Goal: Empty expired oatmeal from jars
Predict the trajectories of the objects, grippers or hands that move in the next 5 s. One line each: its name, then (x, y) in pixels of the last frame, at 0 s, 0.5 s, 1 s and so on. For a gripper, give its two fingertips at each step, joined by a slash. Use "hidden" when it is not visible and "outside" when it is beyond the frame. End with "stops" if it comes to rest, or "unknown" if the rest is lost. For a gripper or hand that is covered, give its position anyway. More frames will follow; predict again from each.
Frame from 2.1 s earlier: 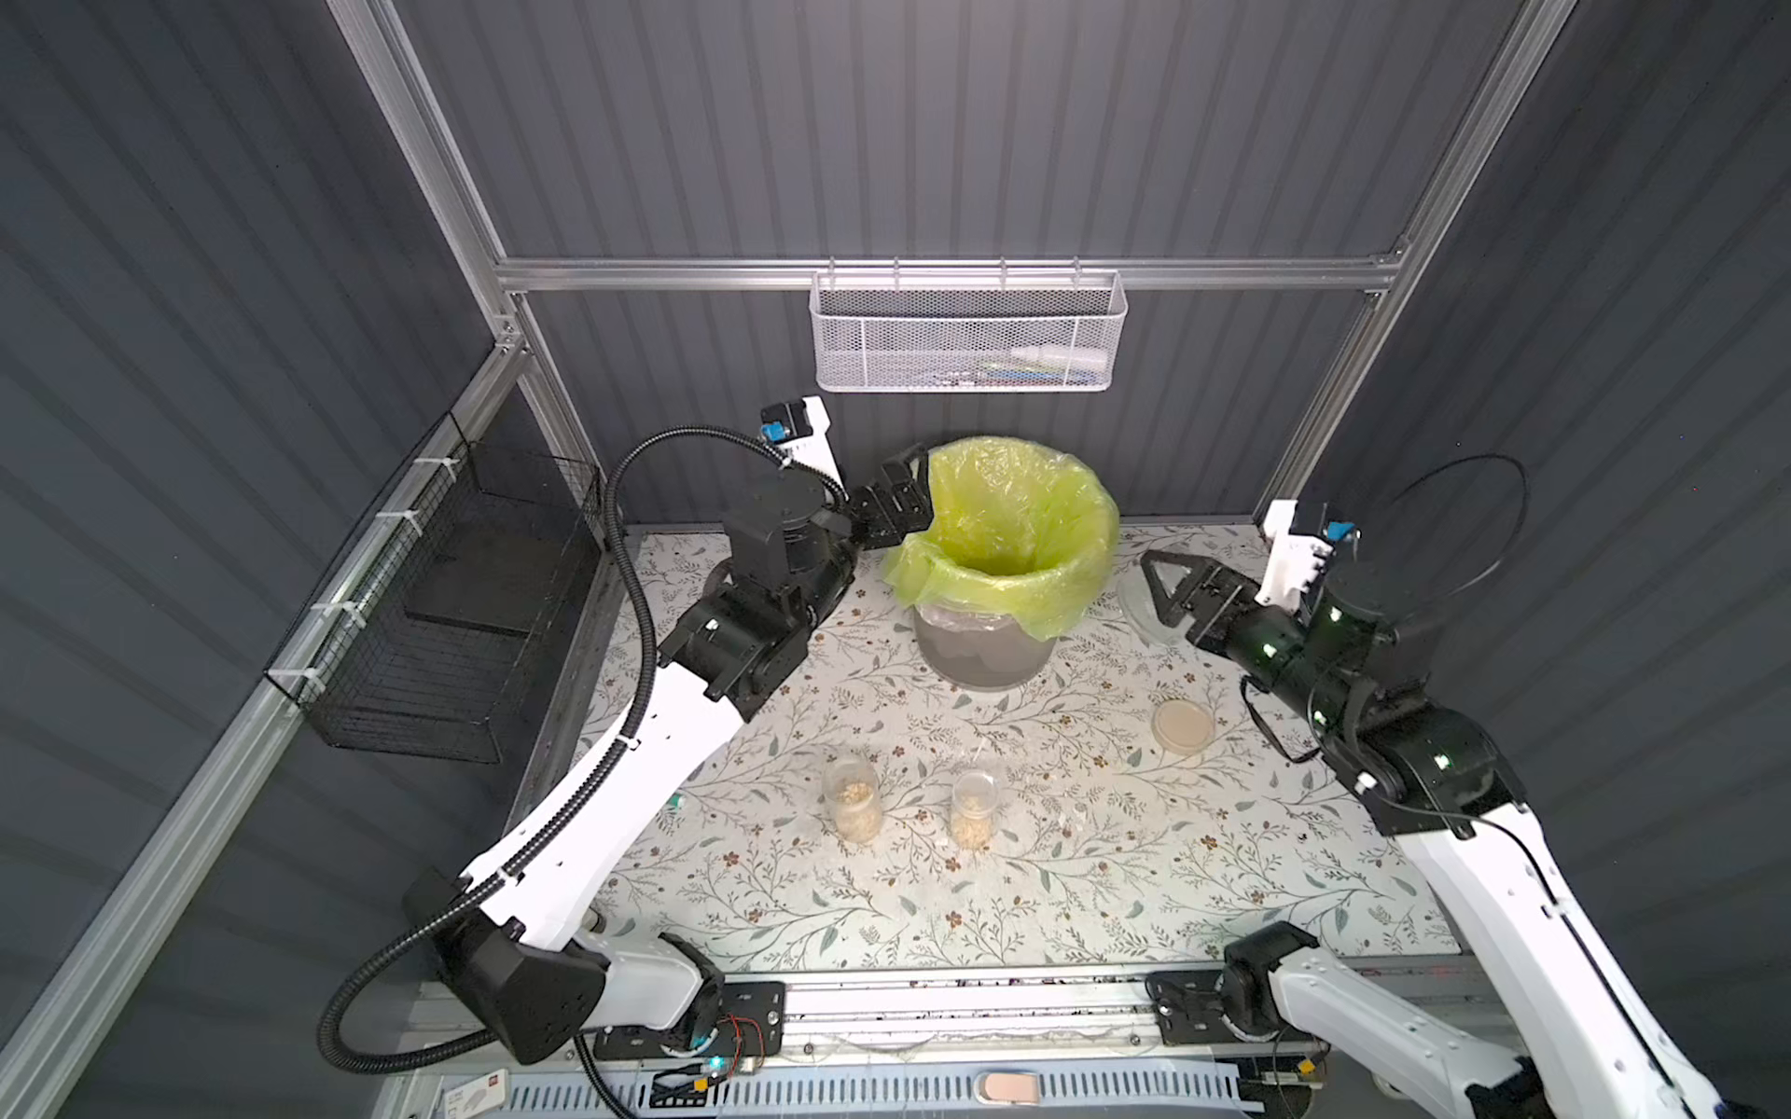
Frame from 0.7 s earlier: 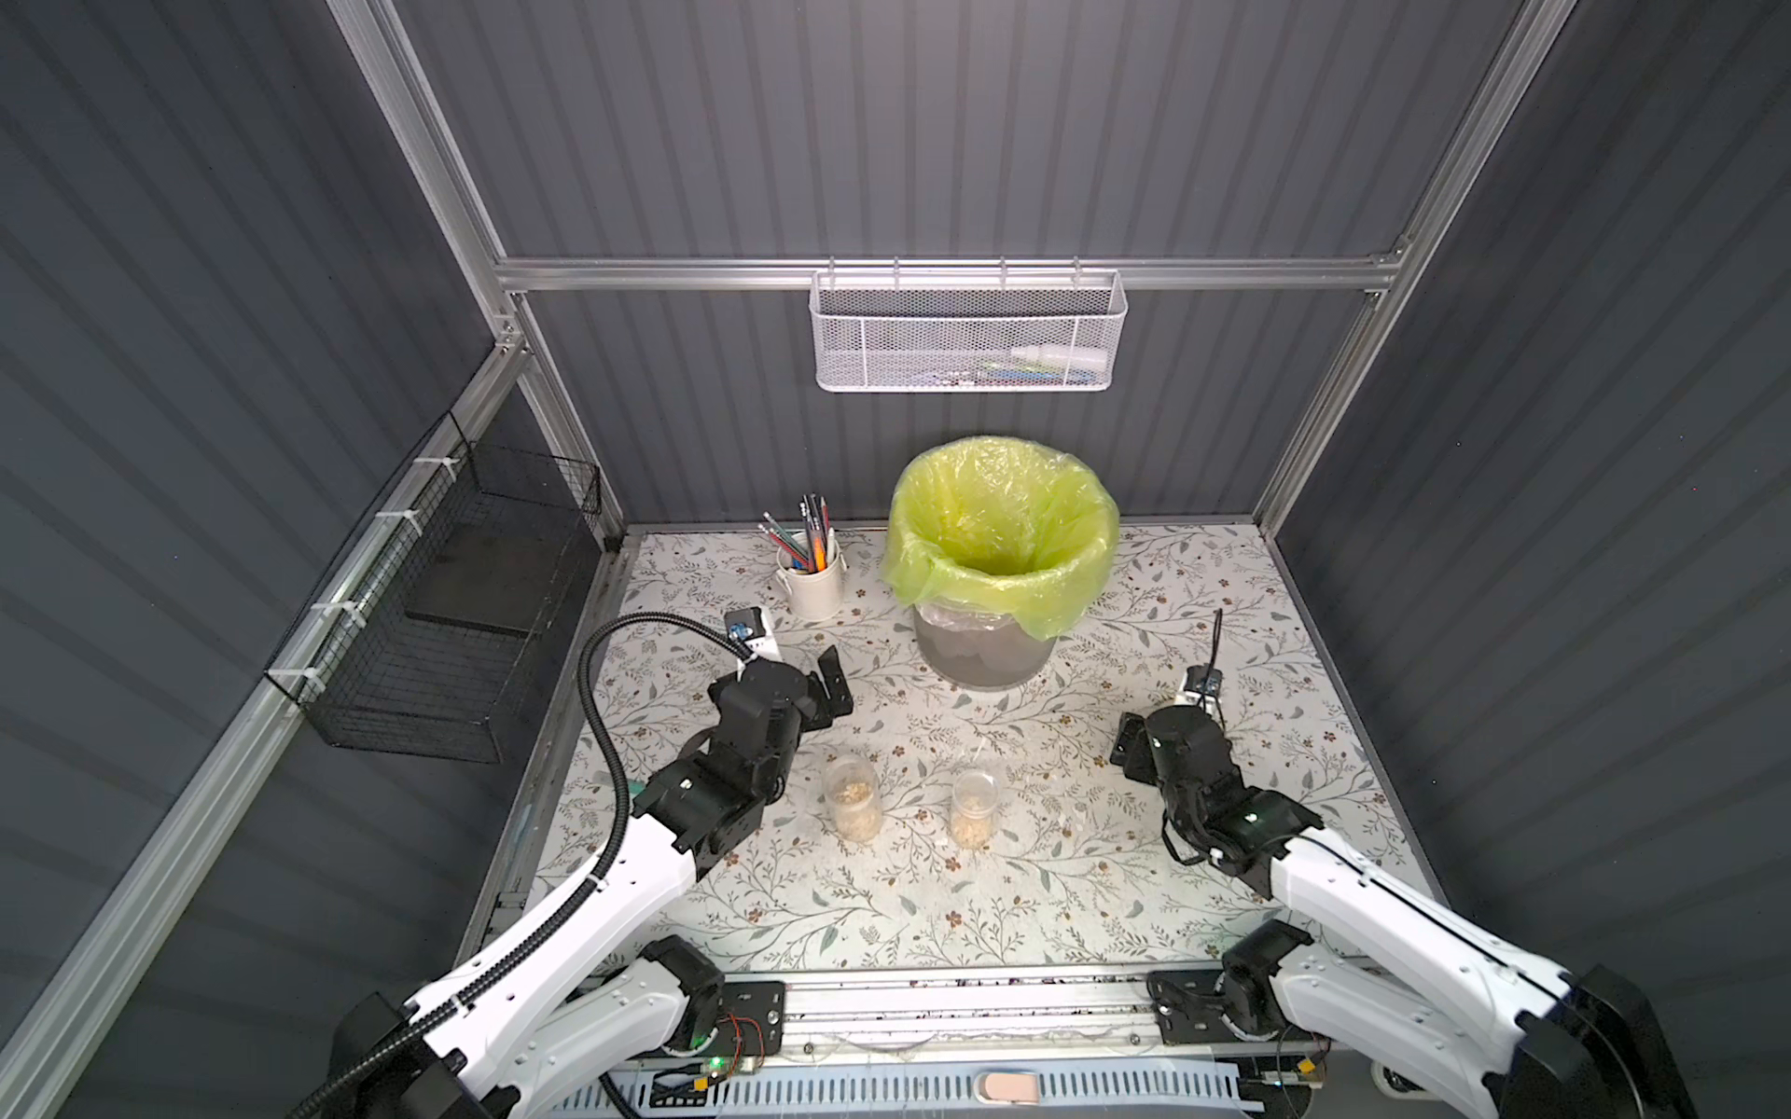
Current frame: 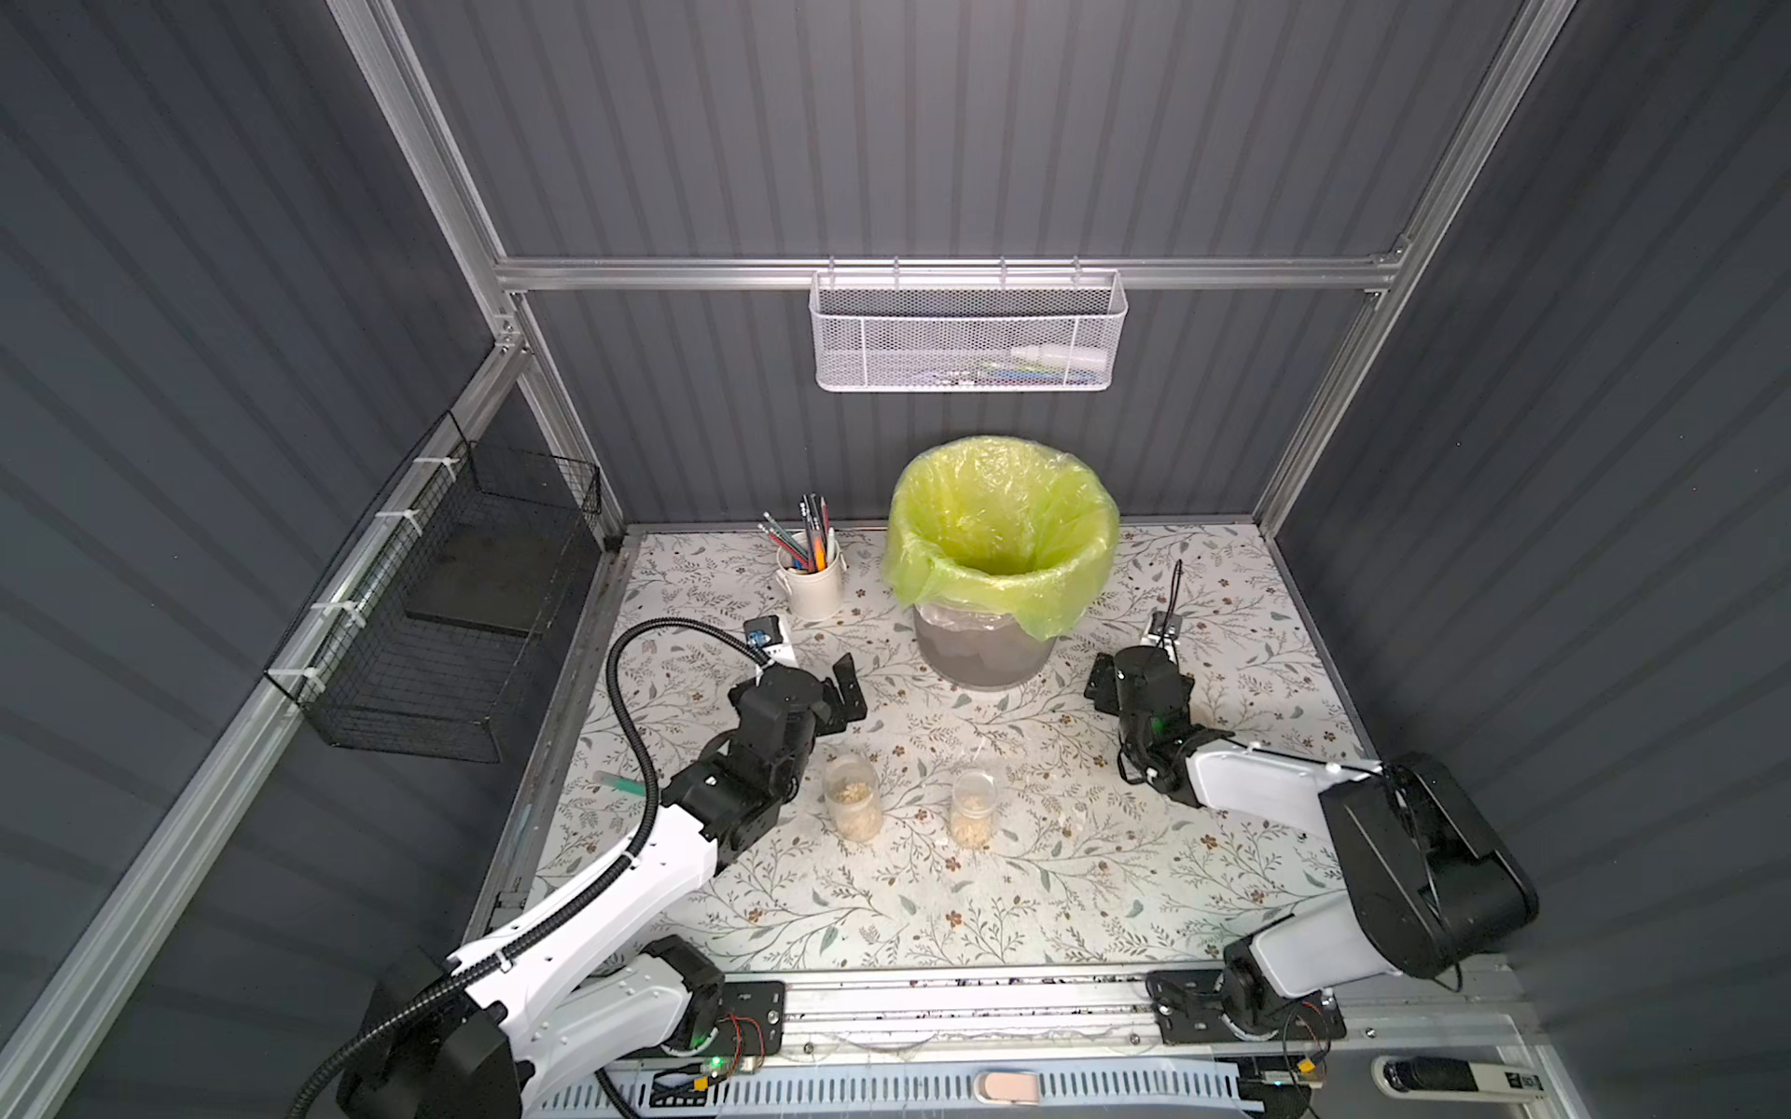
left gripper: (848, 655)/(809, 666) (854, 655)/(814, 666) (856, 655)/(817, 666) (856, 656)/(817, 668) (856, 659)/(817, 669) (854, 663)/(814, 671) (840, 663)/(800, 671) (846, 627)/(809, 636) (857, 629)/(821, 633) (884, 702)/(837, 694) (875, 718)/(825, 710)
right gripper: (1086, 694)/(1103, 655) (1094, 663)/(1114, 624) (1091, 674)/(1111, 632) (1086, 681)/(1102, 641) (1078, 688)/(1094, 651) (1075, 691)/(1091, 652) (1089, 691)/(1110, 649) (1089, 704)/(1094, 656) (1044, 773)/(1026, 727) (1027, 839)/(988, 803) (980, 851)/(948, 812)

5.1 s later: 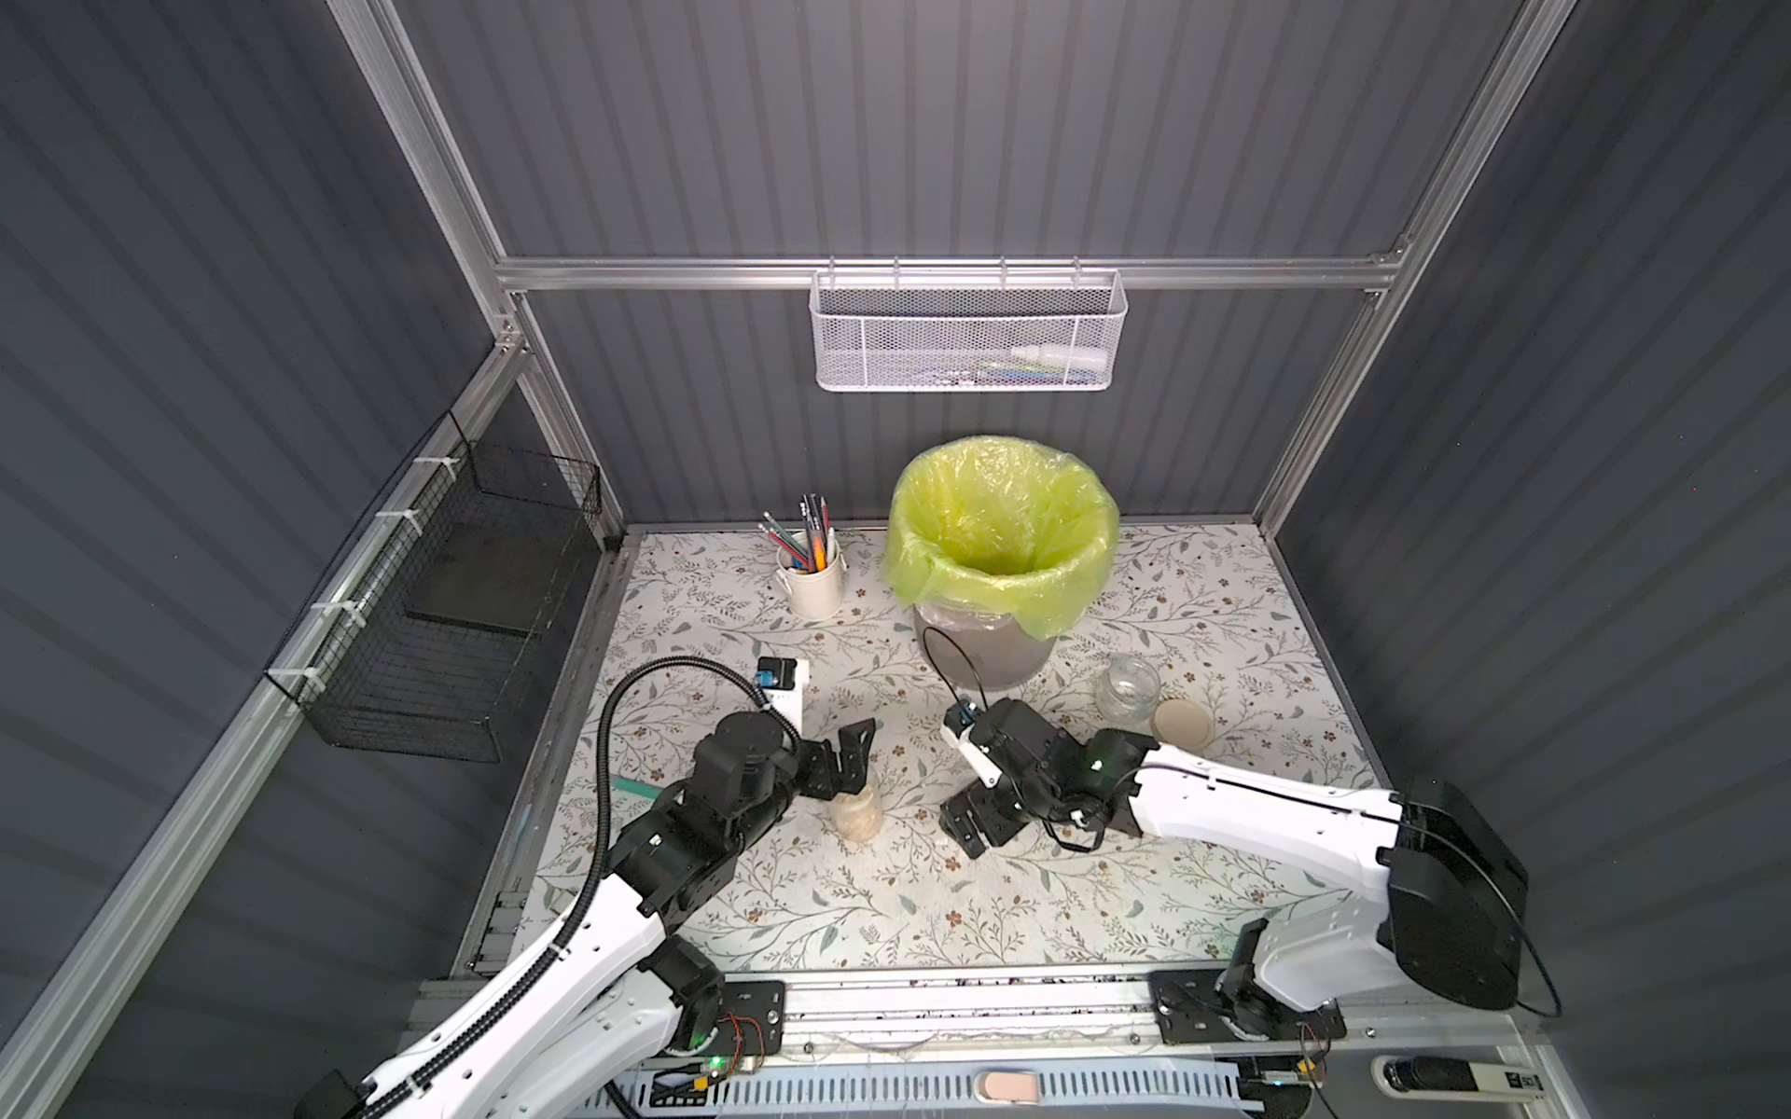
clear lidded jar of oatmeal: (971, 808) (971, 808) (971, 808) (972, 808) (992, 800) (1050, 759) (1024, 733) (998, 707) stops
left gripper: (873, 722)/(823, 713) (862, 716)/(812, 711) (862, 722)/(812, 713) (865, 721)/(815, 713) (879, 713)/(828, 704) (931, 706)/(881, 681) (966, 727)/(918, 689) (1002, 747)/(956, 696) (1017, 750)/(973, 697) (1017, 739)/(978, 694) (1015, 733)/(979, 692)
right gripper: (971, 853)/(940, 814) (966, 845)/(937, 806) (966, 842)/(937, 806) (971, 841)/(945, 801) (1001, 824)/(973, 783) (1070, 769)/(1042, 733) (1045, 737)/(1016, 704) (1020, 706)/(990, 675) stops

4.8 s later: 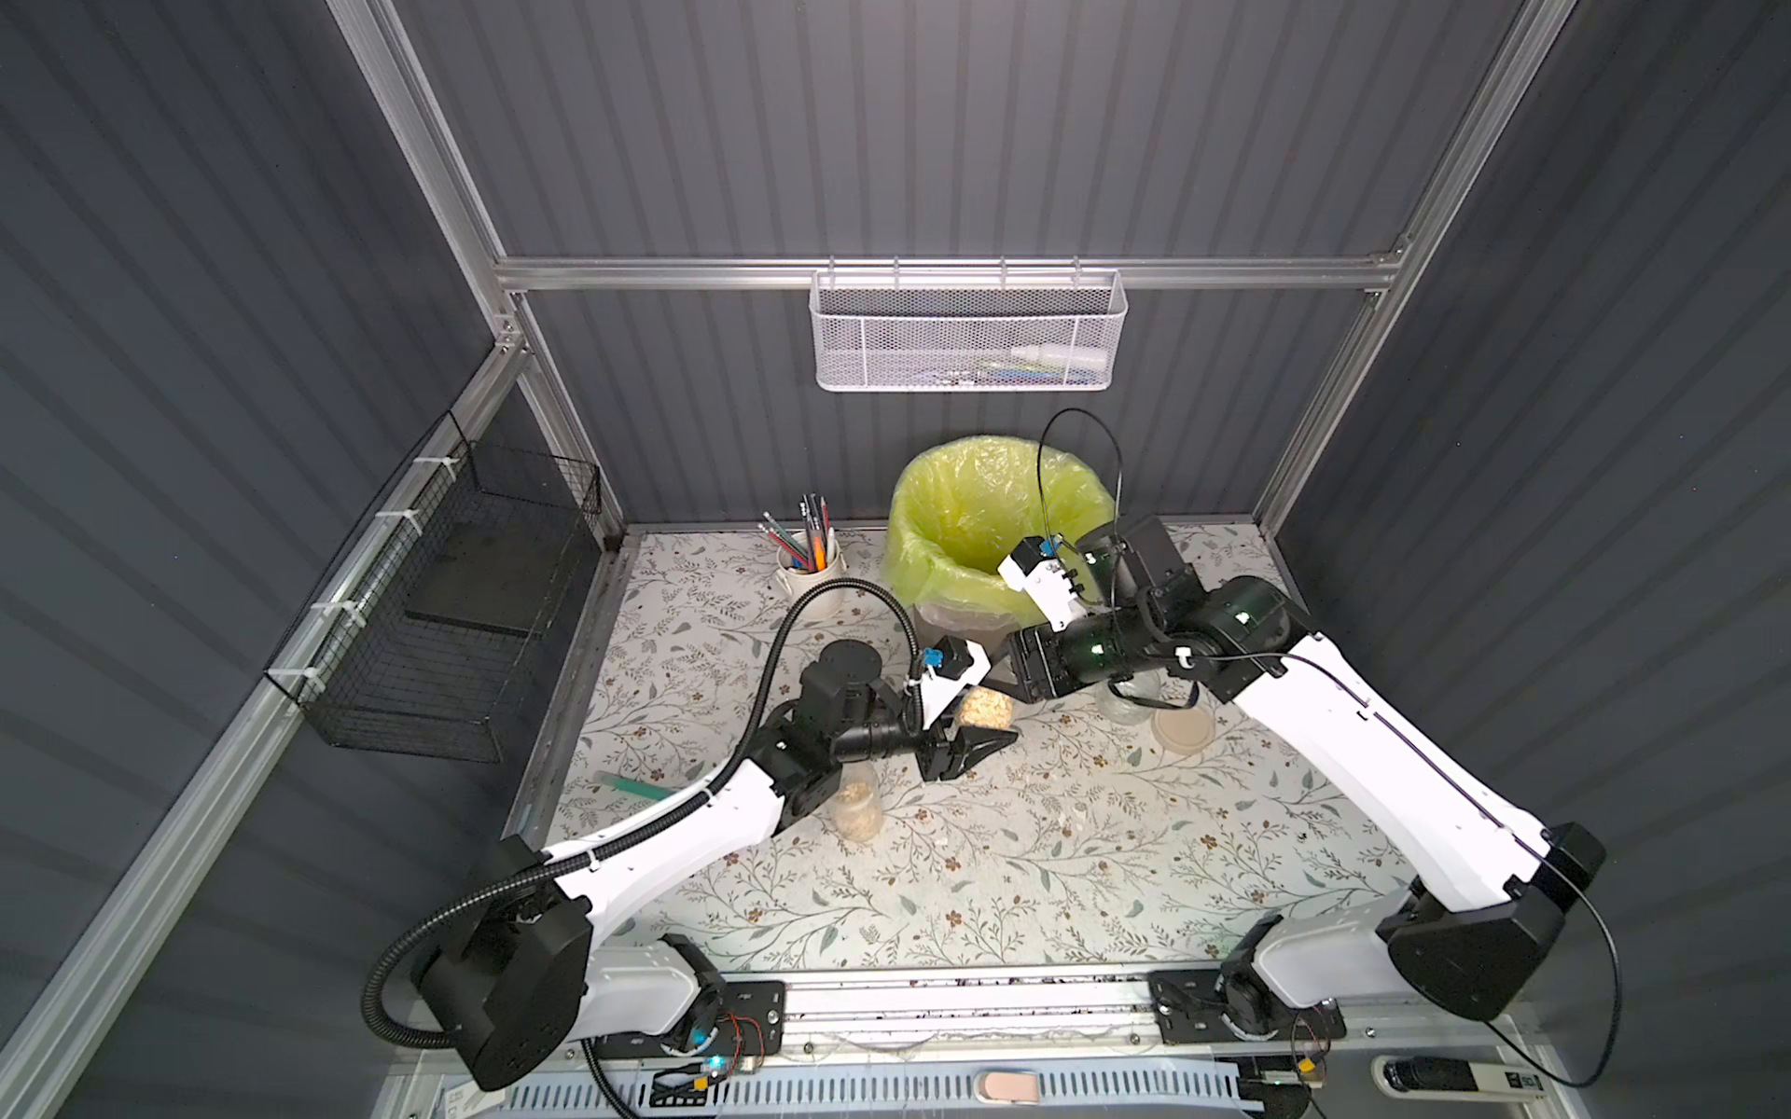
clear lidded jar of oatmeal: (993, 697) (992, 694) (991, 692) (992, 667) (993, 648) (1019, 668) (1043, 690) (1041, 689) (1041, 686) (1028, 683) (1019, 683)
left gripper: (1016, 736)/(979, 694) (1015, 729)/(978, 689) (1013, 722)/(977, 684) (1006, 700)/(968, 662) (995, 683)/(968, 646) (1014, 700)/(995, 665) (1038, 718)/(1019, 688) (1038, 717)/(1019, 686) (1038, 714)/(1019, 683) (1025, 716)/(1003, 680) (1013, 722)/(988, 680)
right gripper: (1016, 702)/(982, 671) (1017, 708)/(980, 676) (1018, 714)/(978, 681) (1050, 735)/(1003, 696) (1099, 718)/(1057, 681) (1103, 673)/(1062, 637) (1090, 661)/(1043, 630) (1086, 681)/(1039, 655) (1084, 683)/(1041, 660) (1072, 685)/(1039, 665) (1047, 694)/(1027, 674)

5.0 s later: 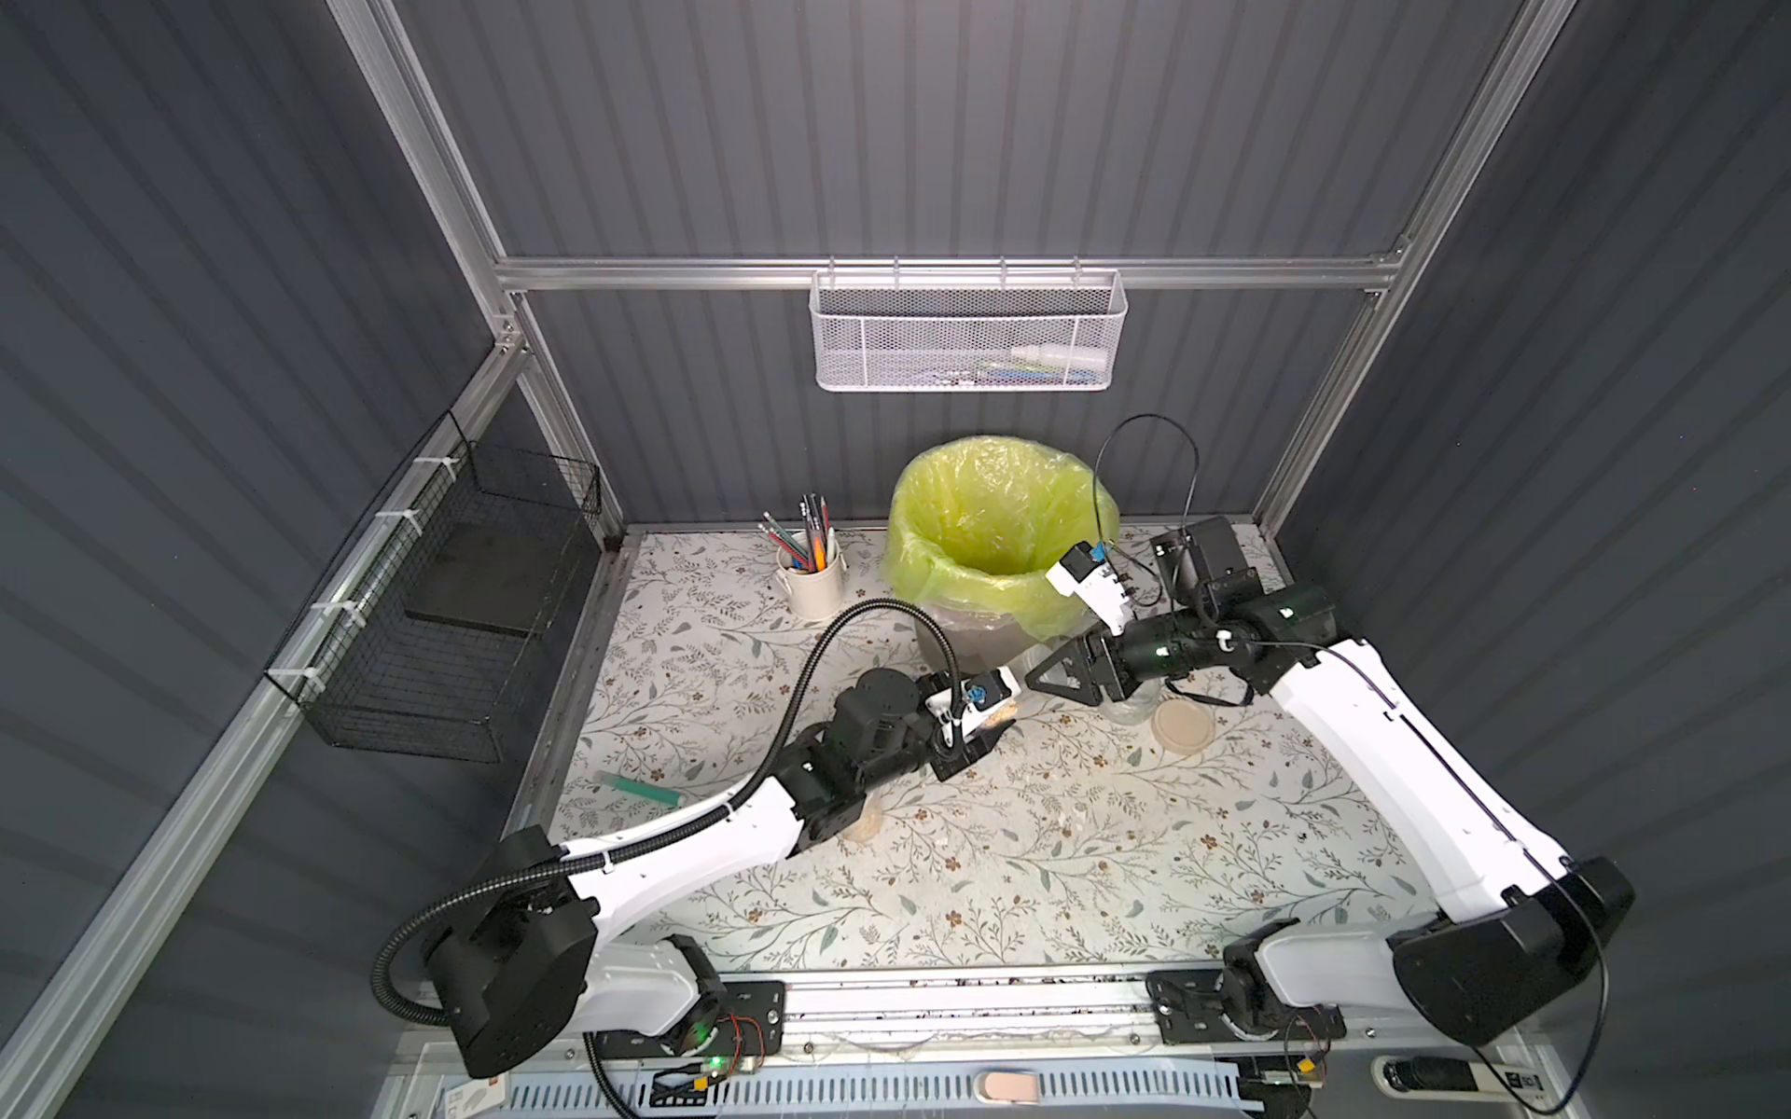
right gripper: (1047, 694)/(1027, 674) (1035, 705)/(1058, 655) (1069, 666)/(1052, 646) (1066, 669)/(1037, 646) (1063, 672)/(1022, 646) (1057, 675)/(1011, 649) (1040, 678)/(1012, 661) (1024, 685)/(1031, 657) (1017, 697)/(1049, 652) (1032, 693)/(1053, 646) (1059, 678)/(1054, 635)

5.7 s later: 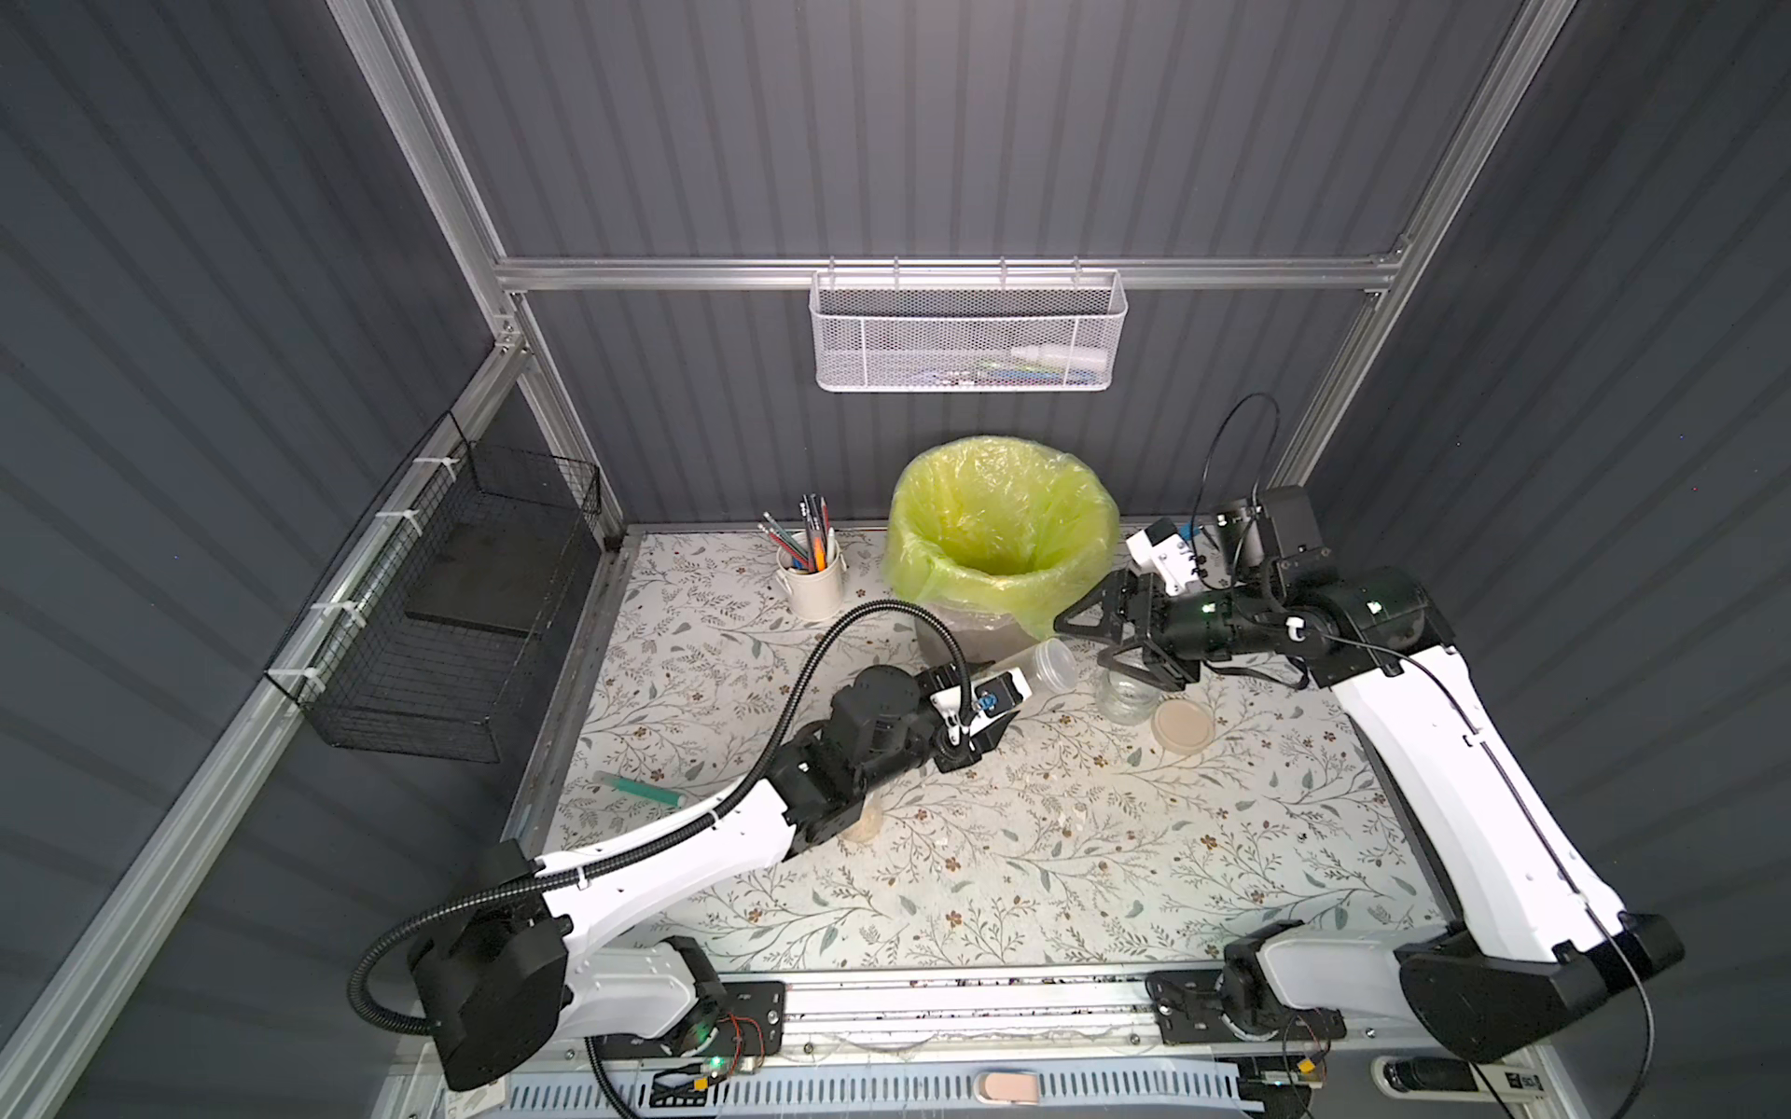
right gripper: (1097, 657)/(1055, 621) (1080, 672)/(1033, 643) (1075, 674)/(1030, 649) (1071, 677)/(1032, 656) (1055, 688)/(1027, 674) (1027, 694)/(1055, 663) (1030, 702)/(1063, 657) (1044, 711)/(1073, 657) (1078, 700)/(1075, 673) (1100, 682)/(1063, 648) (1087, 684)/(1048, 649)

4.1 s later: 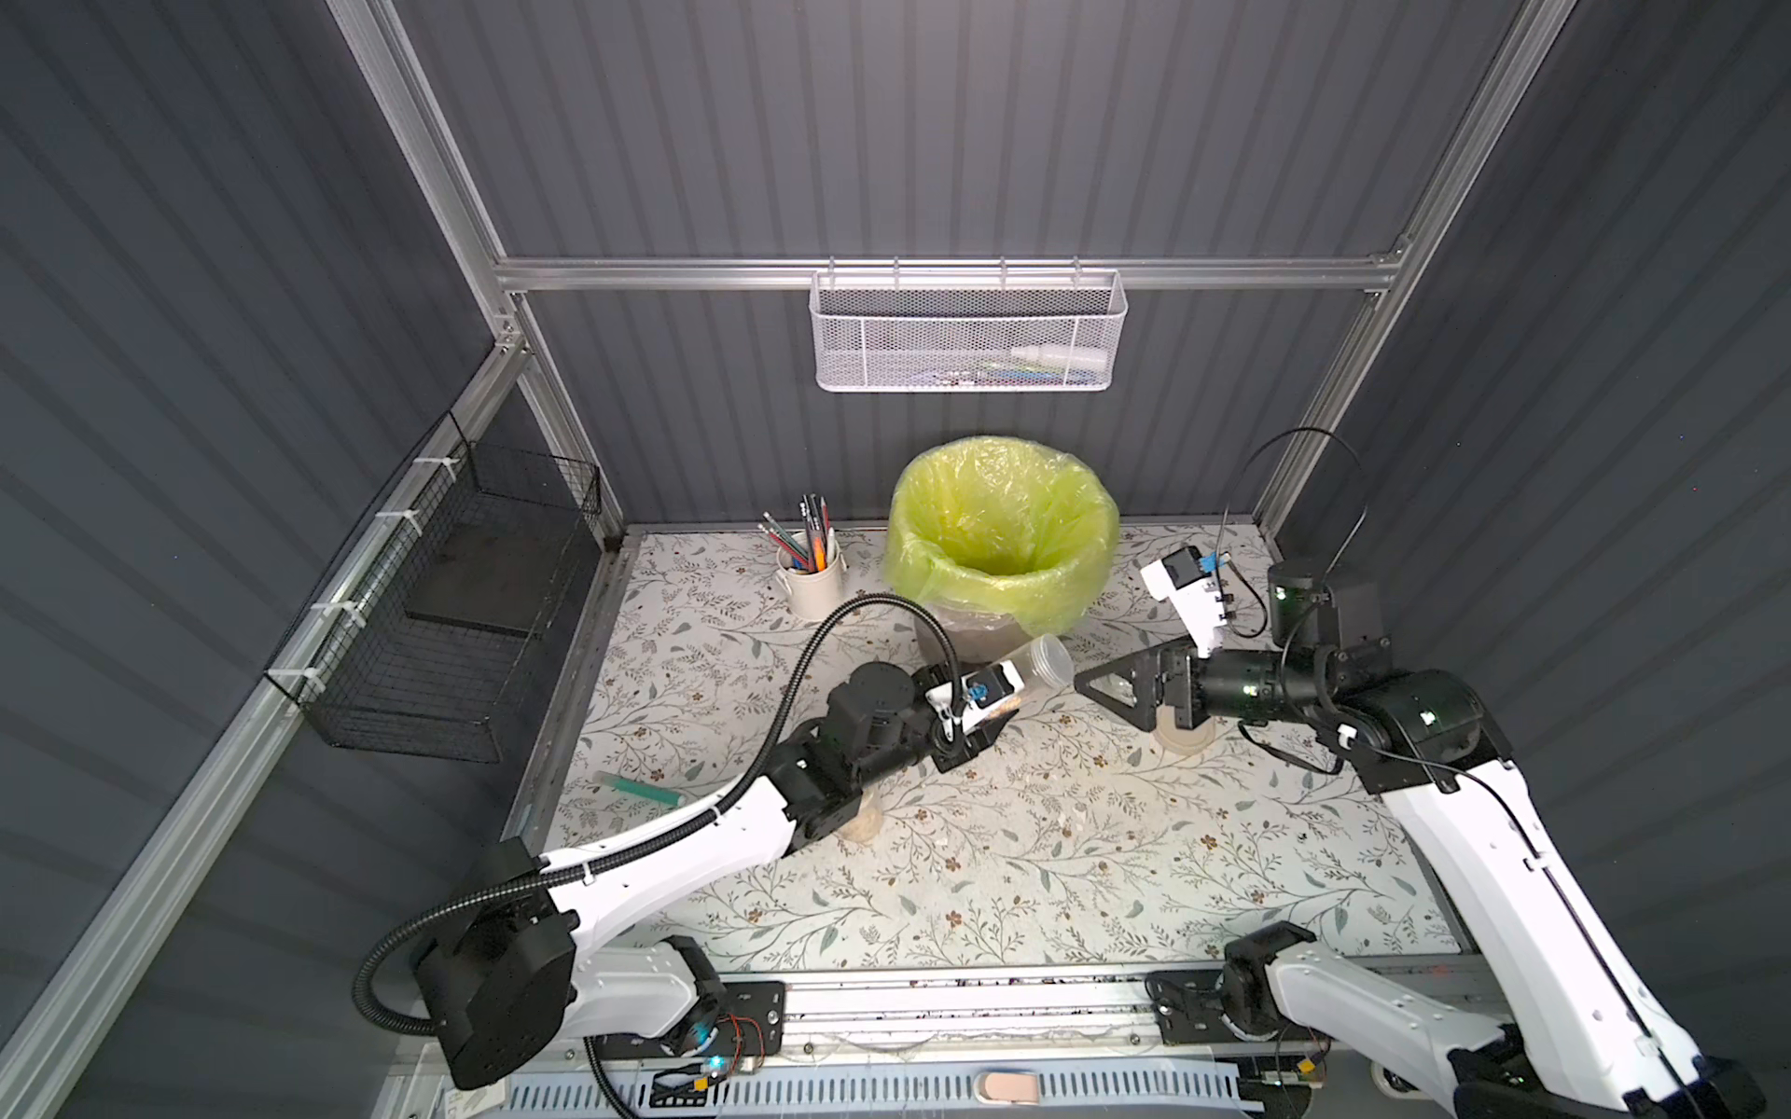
right gripper: (1086, 697)/(1075, 677) (1100, 680)/(1061, 643) (1084, 685)/(1045, 650) (1075, 688)/(1035, 657) (1069, 689)/(1035, 663) (1047, 692)/(1040, 672) (1038, 703)/(1064, 664) (1038, 713)/(1066, 666) (1069, 691)/(1111, 660) (1073, 675)/(1050, 654) (1080, 685)/(1041, 652)

